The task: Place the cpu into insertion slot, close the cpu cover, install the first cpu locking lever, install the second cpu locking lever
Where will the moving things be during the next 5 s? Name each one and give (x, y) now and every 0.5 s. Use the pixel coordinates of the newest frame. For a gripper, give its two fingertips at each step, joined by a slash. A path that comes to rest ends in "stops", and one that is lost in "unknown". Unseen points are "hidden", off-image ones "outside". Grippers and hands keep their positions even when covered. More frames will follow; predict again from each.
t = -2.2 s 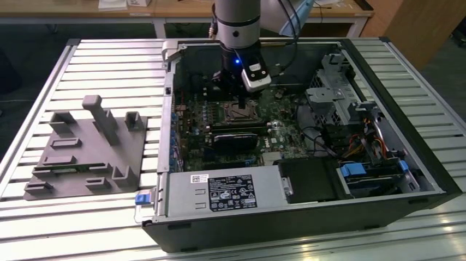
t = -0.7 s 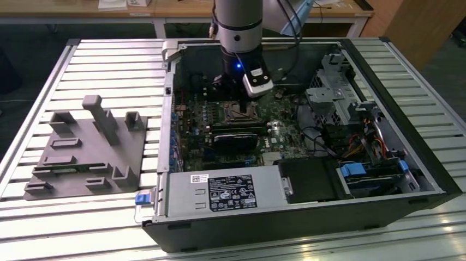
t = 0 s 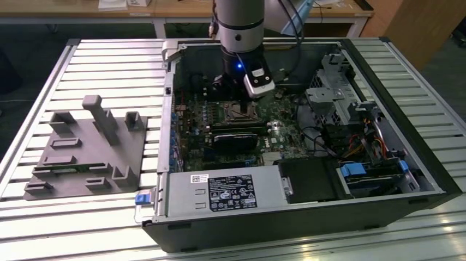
gripper: (245, 114)/(244, 114) (245, 116)/(245, 116) (244, 117)/(244, 117) (241, 119)/(240, 119) (239, 121)/(238, 121) (238, 122)/(238, 122) (238, 122)/(237, 122) (237, 122)/(236, 122) (235, 122)/(235, 122) stops

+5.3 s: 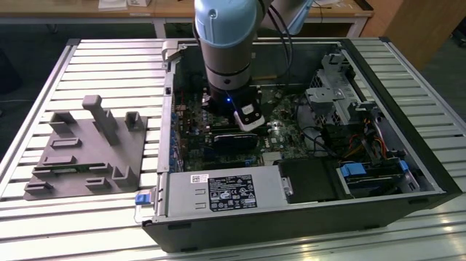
gripper: (232, 124)/(232, 124) (232, 126)/(231, 126) (229, 125)/(229, 125) (227, 124)/(227, 124) (226, 124)/(226, 124) (226, 124)/(226, 124) (225, 125)/(225, 125) (225, 125)/(225, 125) (225, 124)/(225, 124) (225, 121)/(225, 121) (226, 118)/(225, 118)

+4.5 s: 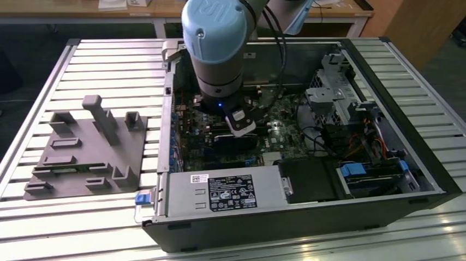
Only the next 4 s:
gripper: (225, 121)/(225, 121) (226, 118)/(225, 118) (227, 120)/(227, 120) (229, 120)/(229, 120) (231, 116)/(231, 116) (233, 113)/(233, 113) (236, 112)/(236, 112) (240, 112)/(239, 112) (243, 111)/(243, 111)

